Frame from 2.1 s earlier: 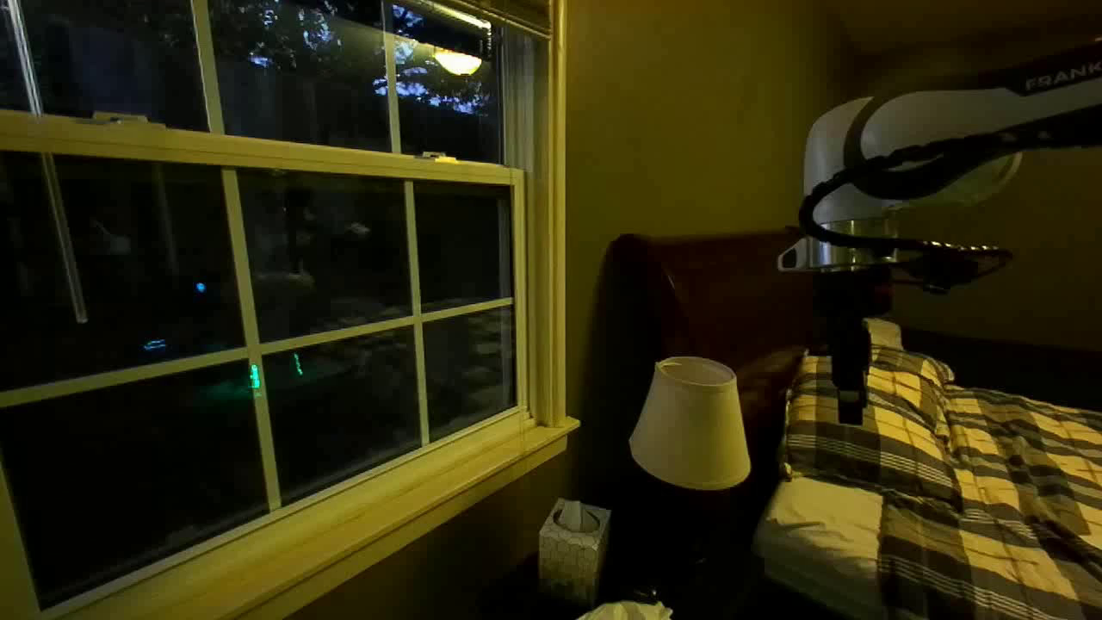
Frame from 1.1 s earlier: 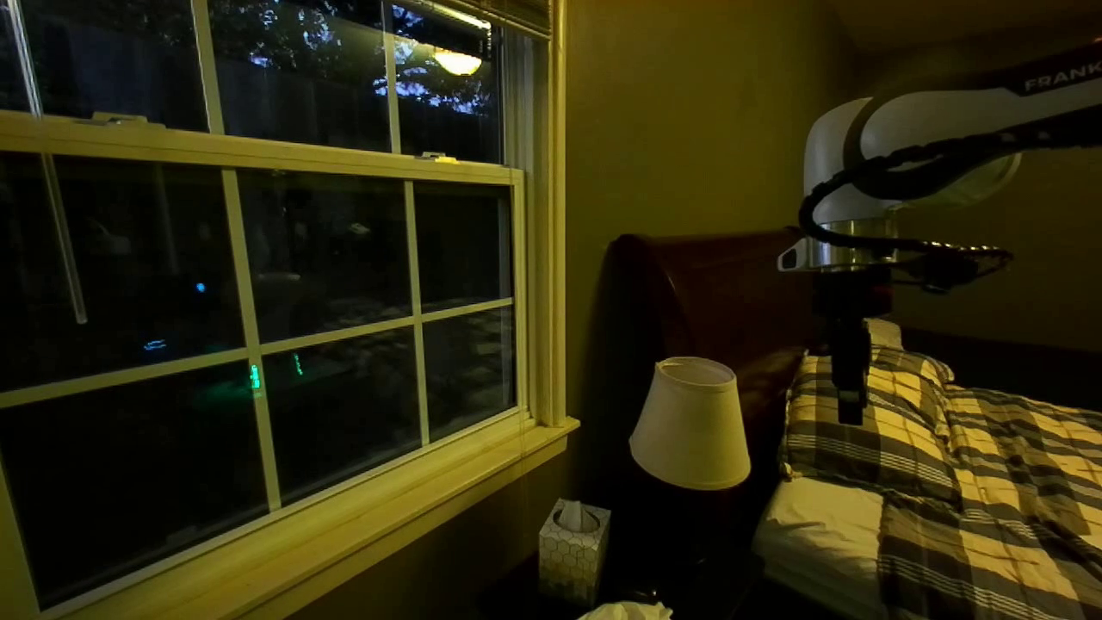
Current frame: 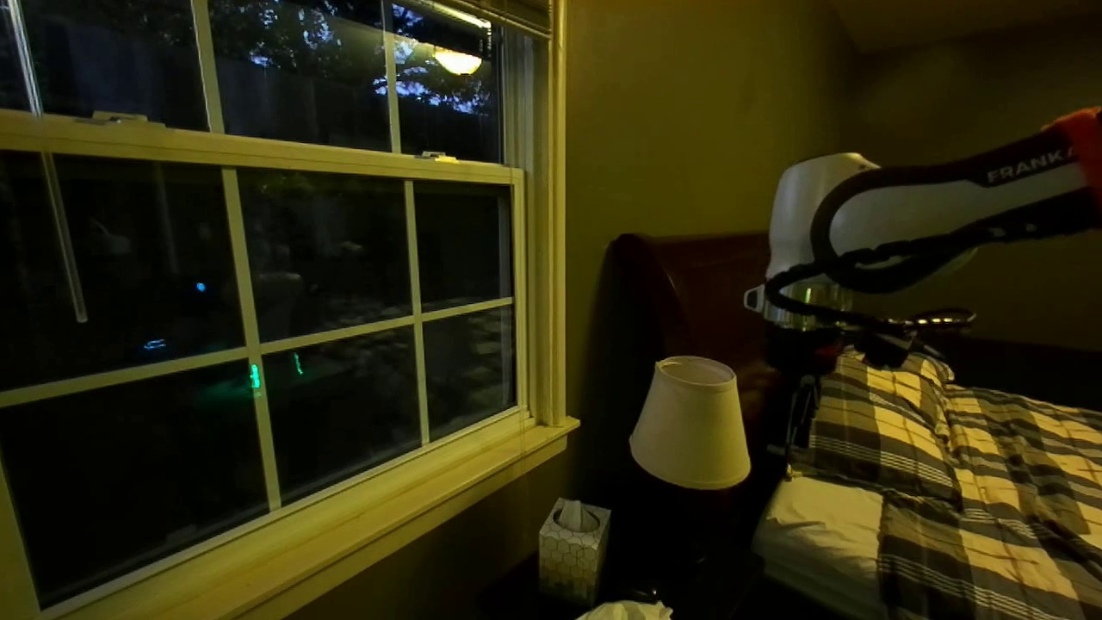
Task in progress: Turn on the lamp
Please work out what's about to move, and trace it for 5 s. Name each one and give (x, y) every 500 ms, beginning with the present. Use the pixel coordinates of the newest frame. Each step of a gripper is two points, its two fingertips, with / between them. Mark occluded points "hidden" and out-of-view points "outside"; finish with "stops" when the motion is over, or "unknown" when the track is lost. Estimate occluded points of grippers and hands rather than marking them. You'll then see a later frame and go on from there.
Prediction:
gripper: (799, 446)/(779, 472) (766, 498)/(724, 519) (760, 537)/(712, 557) (764, 563)/(718, 588) (761, 560)/(716, 586) (742, 557)/(707, 569) (708, 551)/(701, 553) (703, 559)/(703, 559) (708, 557)/(708, 557) (704, 550)/(704, 550) (708, 538)/(707, 538)

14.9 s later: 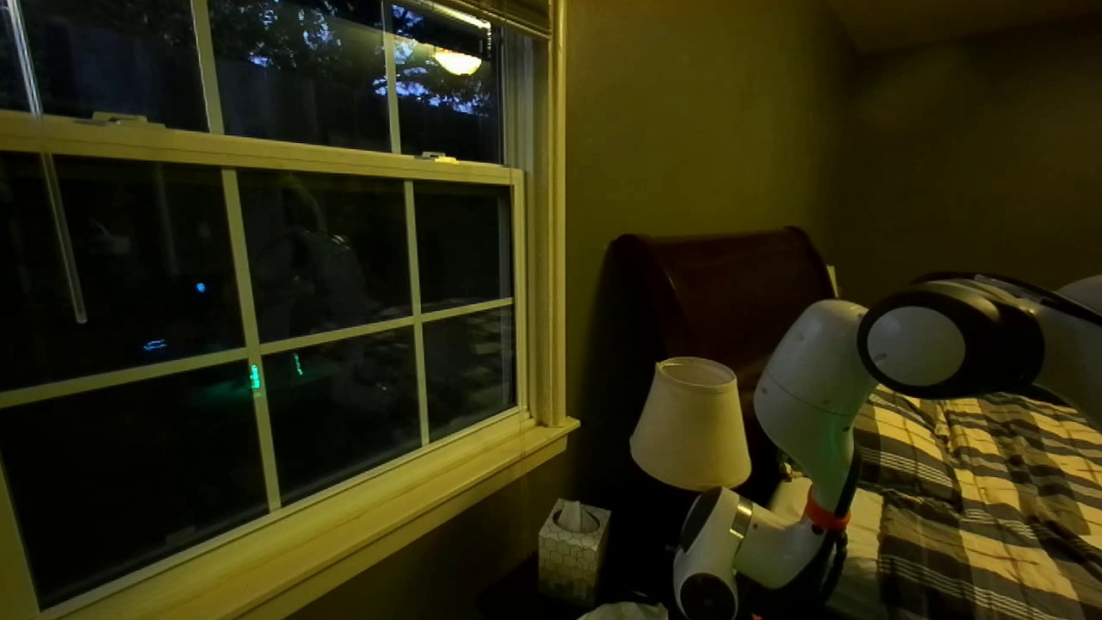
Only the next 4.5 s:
gripper: (695, 538)/(694, 537) (695, 541)/(694, 541) (693, 539)/(692, 539) (692, 537)/(692, 537) (693, 541)/(693, 541) (693, 541)/(693, 541) (693, 542)/(692, 542) (690, 543)/(690, 543) (693, 535)/(692, 535) (714, 559)/(711, 559)

